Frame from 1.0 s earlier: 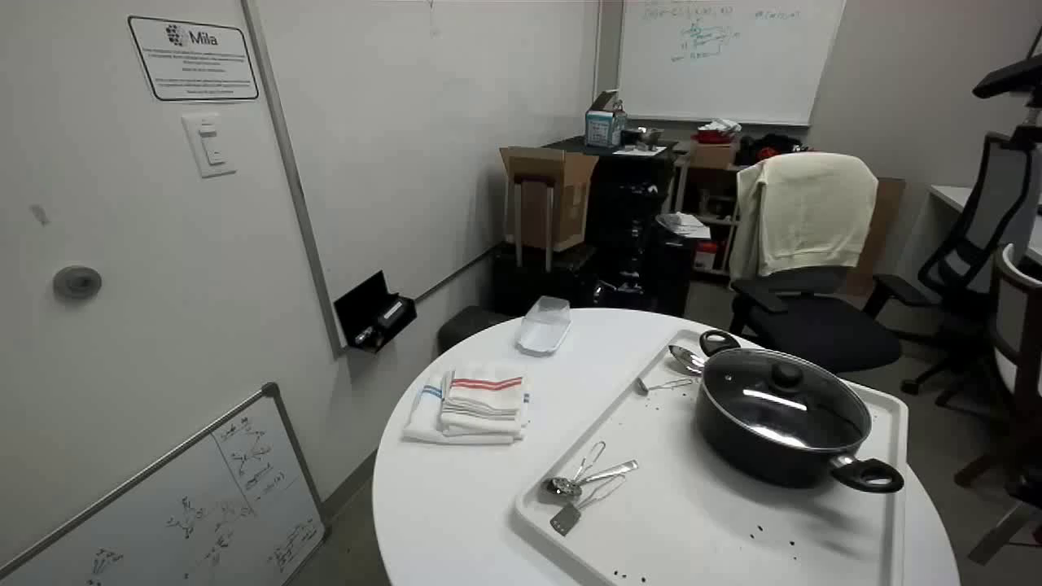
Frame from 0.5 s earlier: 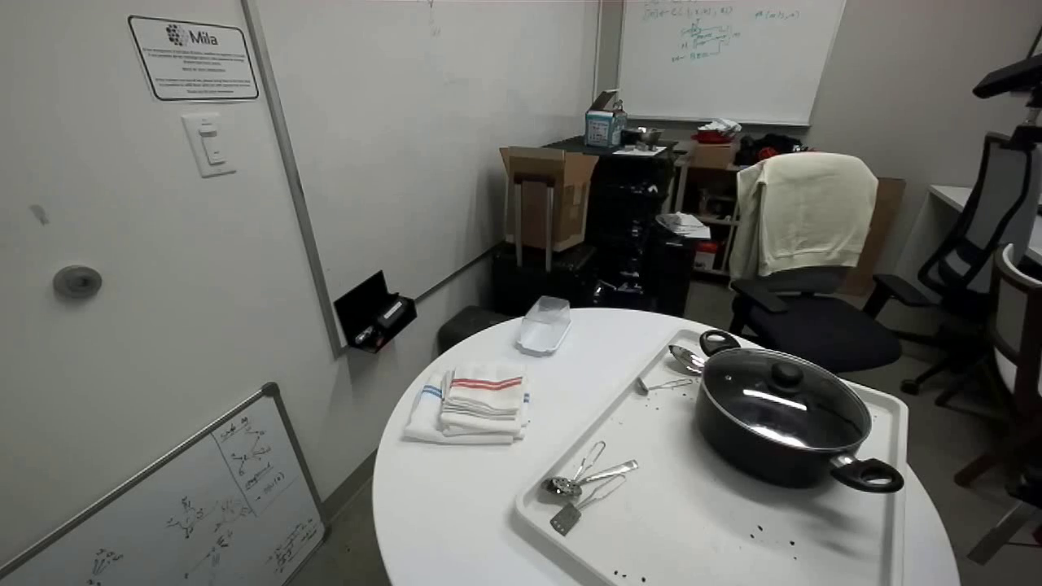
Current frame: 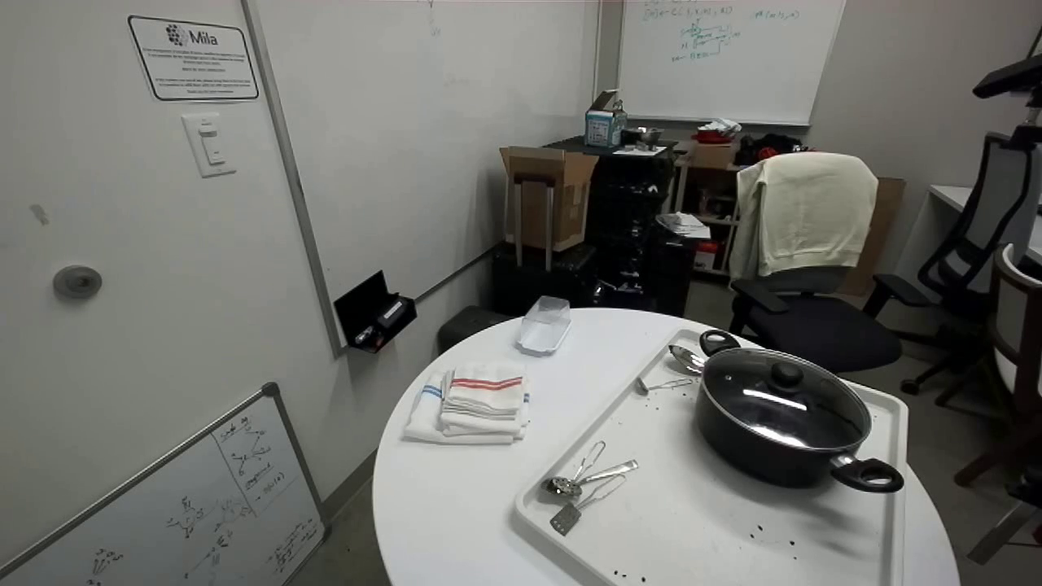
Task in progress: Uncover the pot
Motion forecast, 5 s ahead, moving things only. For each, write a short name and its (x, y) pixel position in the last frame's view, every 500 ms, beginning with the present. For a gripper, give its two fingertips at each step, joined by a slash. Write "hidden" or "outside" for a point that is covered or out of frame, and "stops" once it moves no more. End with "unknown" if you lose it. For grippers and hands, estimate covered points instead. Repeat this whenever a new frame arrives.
gripper: outside (988, 193)/(953, 215) (920, 243)/(876, 263) (880, 295)/(837, 313) (860, 326)/(817, 343) (840, 343)/(798, 358) (825, 358)/(783, 372) (813, 364)/(770, 378) (806, 368)/(765, 382) (793, 373)/(769, 381) (792, 371)/(770, 379)

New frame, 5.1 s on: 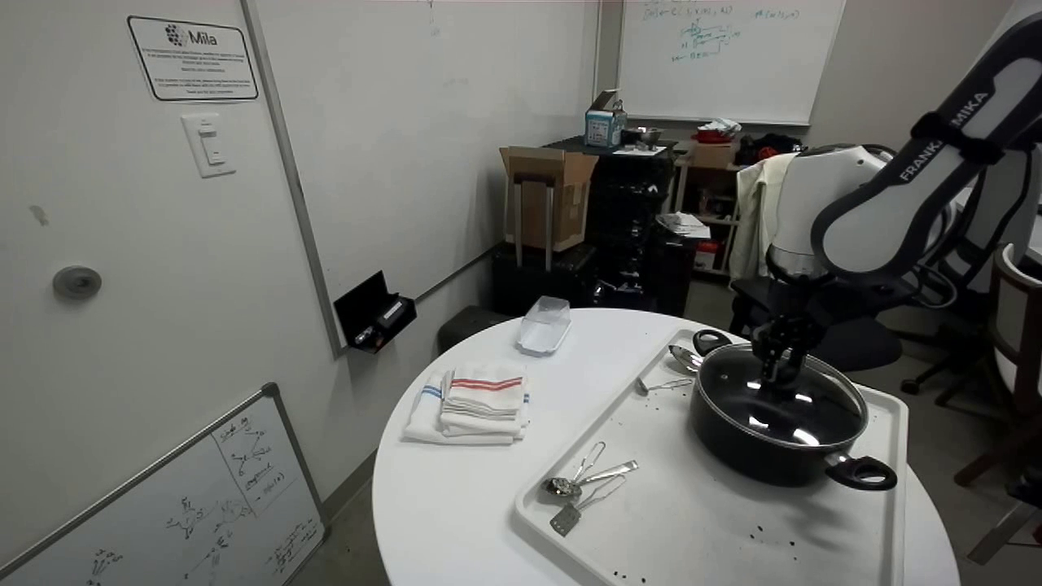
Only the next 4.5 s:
glass lid with black knob: (781, 394) (783, 383) (773, 403) (762, 442) (752, 489) (745, 526) (738, 544) (733, 551) stops
gripper: (792, 371)/(769, 378) (795, 359)/(773, 366) (783, 370)/(763, 379) (764, 406)/(749, 423) (751, 445)/(740, 471) (743, 483)/(732, 510) (738, 505)/(727, 531) (736, 513)/(725, 539) (739, 509)/(726, 540) (758, 493)/(743, 544)

